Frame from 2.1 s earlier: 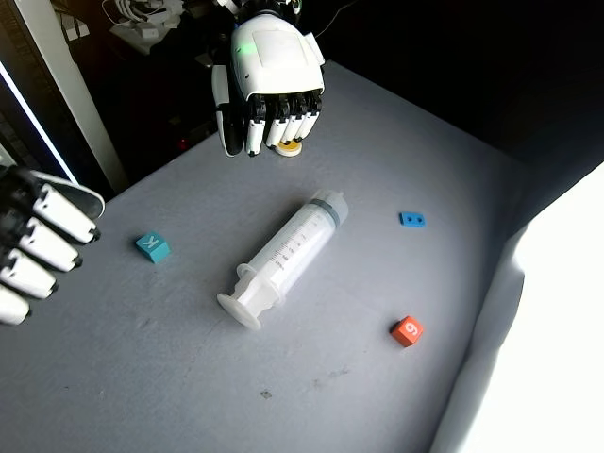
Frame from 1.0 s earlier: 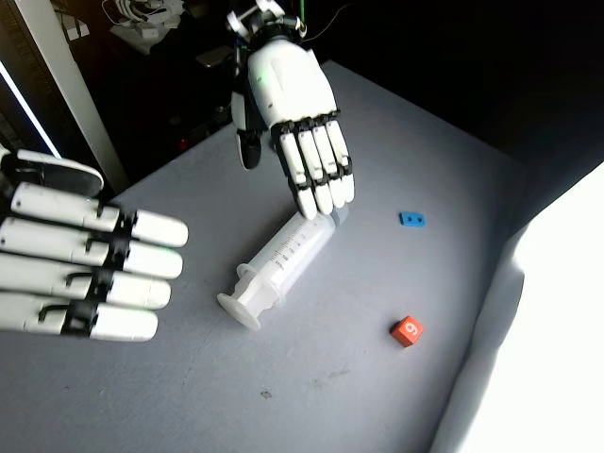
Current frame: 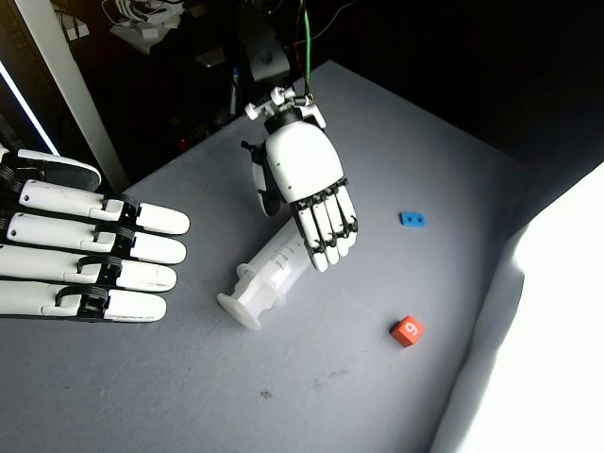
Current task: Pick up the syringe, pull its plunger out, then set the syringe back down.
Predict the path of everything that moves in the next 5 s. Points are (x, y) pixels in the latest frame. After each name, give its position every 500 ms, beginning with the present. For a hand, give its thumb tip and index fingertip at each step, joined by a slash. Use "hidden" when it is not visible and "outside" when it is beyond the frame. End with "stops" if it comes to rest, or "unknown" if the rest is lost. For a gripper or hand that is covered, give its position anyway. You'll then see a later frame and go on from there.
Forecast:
translucent plastic syringe: (286, 257) (286, 257) (282, 253) (277, 249) (275, 238) (272, 226) (269, 215) (272, 210) (273, 210) (267, 214) (249, 219)
left robot hand: (98, 180)/(188, 224) (99, 181)/(189, 226) (101, 183)/(190, 227) (102, 184)/(191, 228) (122, 214)/(218, 246) (142, 244)/(245, 264) (162, 274)/(272, 282) (183, 249)/(297, 253) (191, 265)/(311, 272) (196, 270)/(288, 281) (172, 273)/(260, 286)
right robot hand: (270, 214)/(322, 270) (270, 226)/(317, 280) (267, 229)/(316, 272) (264, 232)/(314, 264) (262, 218)/(312, 254) (260, 204)/(310, 243) (259, 190)/(309, 232) (258, 186)/(310, 230) (260, 186)/(311, 229) (256, 187)/(306, 230) (242, 188)/(291, 234)

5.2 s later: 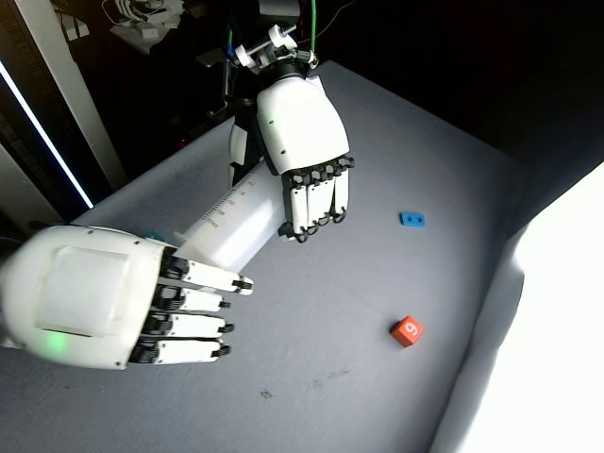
translucent plastic syringe: (242, 221) (217, 229) (191, 245) (181, 252) (178, 256) (192, 258) (215, 263) (232, 262) (241, 259) (250, 256) (256, 250)
left robot hand: (162, 274)/(248, 289) (134, 277)/(197, 301) (95, 292)/(154, 327) (72, 302)/(128, 341) (59, 307)/(115, 349) (69, 307)/(136, 349) (82, 302)/(166, 353) (84, 287)/(174, 354) (85, 281)/(176, 351) (86, 275)/(178, 347) (87, 272)/(180, 344)
right robot hand: (237, 188)/(285, 236) (229, 185)/(276, 238) (226, 185)/(273, 237) (232, 183)/(278, 234) (239, 181)/(285, 231) (250, 180)/(297, 227) (262, 180)/(311, 222) (268, 182)/(316, 221) (271, 187)/(318, 222) (275, 192)/(320, 224) (275, 195)/(319, 223)

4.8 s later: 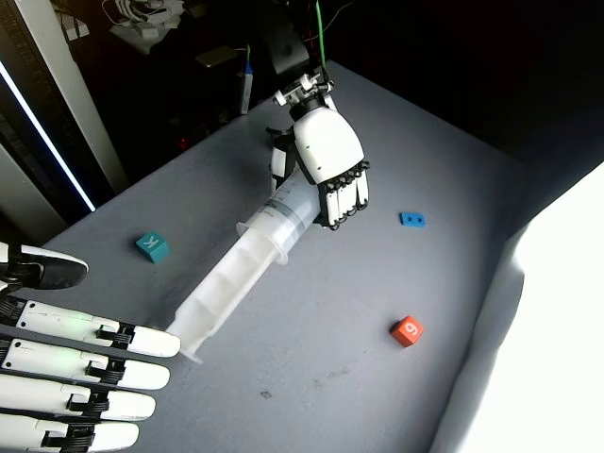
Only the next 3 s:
left robot hand: (87, 271)/(179, 345) (87, 275)/(180, 342) (86, 277)/(180, 340) (88, 278)/(181, 340) (88, 270)/(162, 332) (89, 261)/(142, 325) (89, 256)/(130, 321)
right robot hand: (277, 195)/(322, 225) (272, 195)/(315, 220) (266, 205)/(321, 234) (251, 210)/(332, 240) (254, 202)/(322, 225) (256, 194)/(312, 210) (258, 190)/(306, 201)

